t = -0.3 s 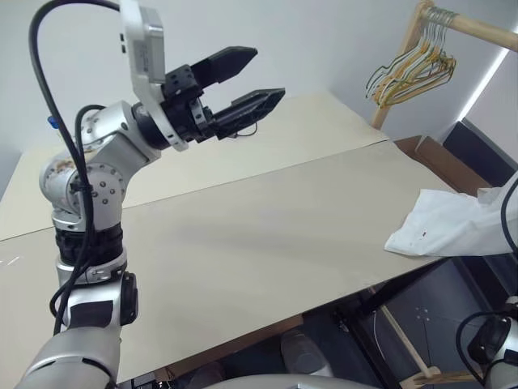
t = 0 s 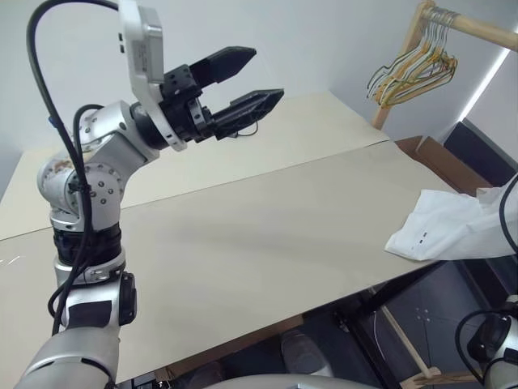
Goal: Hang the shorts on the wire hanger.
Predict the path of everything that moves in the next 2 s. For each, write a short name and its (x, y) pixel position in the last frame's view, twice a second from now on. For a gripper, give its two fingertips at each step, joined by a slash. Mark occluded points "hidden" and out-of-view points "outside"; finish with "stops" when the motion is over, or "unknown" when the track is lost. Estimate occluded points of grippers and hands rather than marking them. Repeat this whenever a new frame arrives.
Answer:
white shorts: (469, 224) (469, 225) (468, 225) (467, 225) (472, 250)
left gripper: (257, 51)/(284, 91) (255, 50)/(283, 91) (255, 51)/(283, 92) (256, 52)/(284, 94) (222, 133)/(246, 172)

